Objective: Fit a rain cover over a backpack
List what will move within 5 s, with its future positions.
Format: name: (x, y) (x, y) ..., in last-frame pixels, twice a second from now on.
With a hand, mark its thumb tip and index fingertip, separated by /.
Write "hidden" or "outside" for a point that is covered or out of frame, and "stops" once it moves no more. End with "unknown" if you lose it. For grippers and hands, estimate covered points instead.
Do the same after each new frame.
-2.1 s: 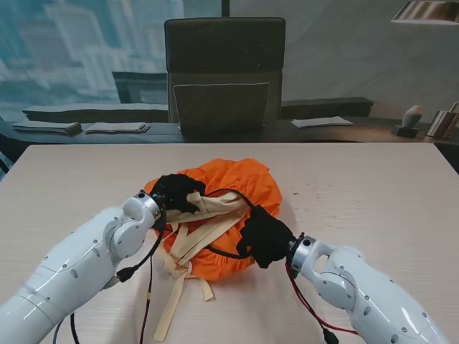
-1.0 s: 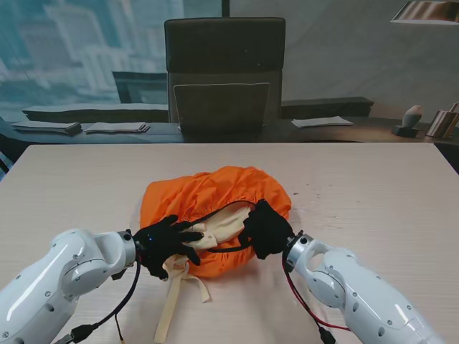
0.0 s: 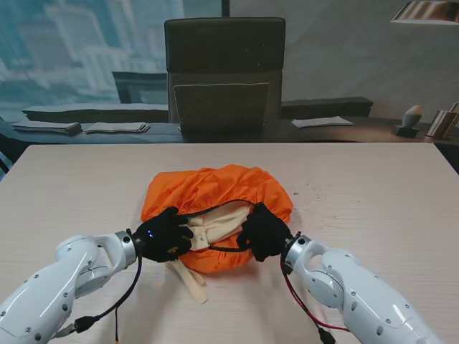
orange rain cover: (217, 216) (217, 218) (221, 214) (223, 214) (221, 215) (235, 214) (246, 214) (254, 213) stops
beige fabric backpack: (215, 224) (215, 225) (219, 221) (221, 220) (219, 220) (227, 219) (238, 219) (244, 219) stops
left robot hand: (174, 257)/(189, 247) (162, 276)/(183, 269) (168, 273)/(184, 266) (175, 264)/(182, 254) (186, 238)/(194, 234) (198, 218)/(205, 213) (212, 225)/(219, 216) (220, 236)/(231, 216) (209, 236)/(225, 204) (187, 239)/(194, 209) (185, 244)/(183, 221)
right robot hand: (245, 249)/(240, 242) (245, 249)/(240, 242) (246, 248)/(241, 242) (246, 248)/(241, 242) (246, 249)/(241, 242) (243, 252)/(238, 246) (234, 249)/(234, 241) (227, 243)/(234, 234) stops

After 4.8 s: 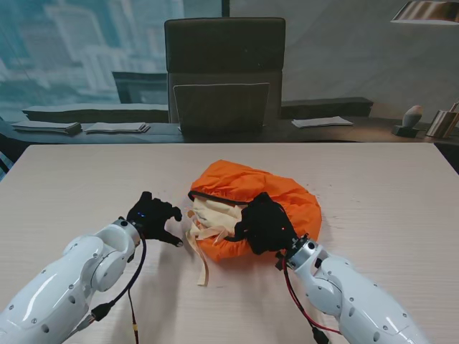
orange rain cover: (255, 211) (255, 211) (255, 212) (261, 208) (273, 207) (282, 211) (283, 218) (280, 224) (280, 225) stops
beige fabric backpack: (242, 217) (242, 217) (242, 217) (251, 207) (261, 203) (269, 210) (267, 219) (267, 221) stops
left robot hand: (180, 244)/(179, 219) (193, 244)/(191, 225) (191, 223)/(193, 213) (209, 195)/(208, 186) (221, 190)/(221, 179) (221, 207)/(230, 190) (216, 221)/(224, 205) (219, 218)/(227, 201) (222, 219)/(229, 202) (212, 218)/(220, 204) (202, 217)/(211, 207)
right robot hand: (227, 239)/(237, 231) (227, 242)/(236, 233) (226, 242)/(236, 234) (230, 246)/(234, 237) (230, 245)/(234, 236) (230, 244)/(234, 235) (239, 254)/(222, 226) (249, 242)/(240, 205) (243, 247)/(234, 207) (247, 233)/(239, 204) (252, 220)/(244, 200)

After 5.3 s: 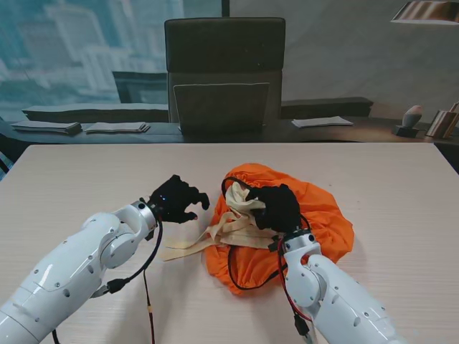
orange rain cover: (277, 227) (276, 230) (276, 231) (272, 230) (262, 223) (261, 219) (263, 217) (261, 216) (257, 217) (254, 216) (249, 214)
beige fabric backpack: (263, 222) (262, 224) (262, 224) (260, 223) (254, 212) (254, 214) (261, 219) (262, 221) (259, 221) (256, 221) (252, 218)
left robot hand: (196, 216)/(206, 208) (202, 226)/(219, 215) (208, 220)/(220, 205) (202, 229)/(211, 222) (191, 248)/(194, 239) (200, 241)/(198, 232) (210, 218)/(206, 210) (207, 210)/(201, 201) (197, 211)/(190, 202) (186, 212)/(178, 204) (172, 211)/(163, 204)
right robot hand: (254, 213)/(247, 199) (255, 214)/(247, 201) (255, 214)/(248, 200) (257, 207)/(251, 194) (260, 186)/(256, 173) (253, 197)/(247, 185) (246, 228)/(237, 215) (250, 238)/(240, 218) (266, 225)/(253, 196) (280, 208)/(267, 179) (291, 184)/(285, 169)

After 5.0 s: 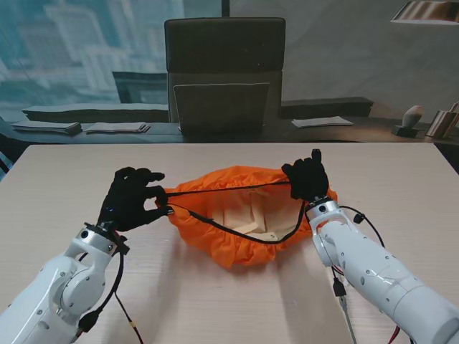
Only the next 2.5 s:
orange rain cover: (249, 214) (236, 212) (222, 209) (226, 215) stops
beige fabric backpack: (252, 218) (241, 215) (229, 213) (229, 217) stops
left robot hand: (172, 211)/(163, 204) (163, 205)/(155, 198) (153, 199)/(147, 192) (175, 217)/(174, 180) (188, 221)/(188, 181) (198, 221)/(200, 185)
right robot hand: (291, 184)/(285, 169) (288, 180)/(282, 164) (285, 175)/(278, 159) (267, 208)/(263, 172) (256, 216)/(254, 182) (247, 219)/(246, 190)

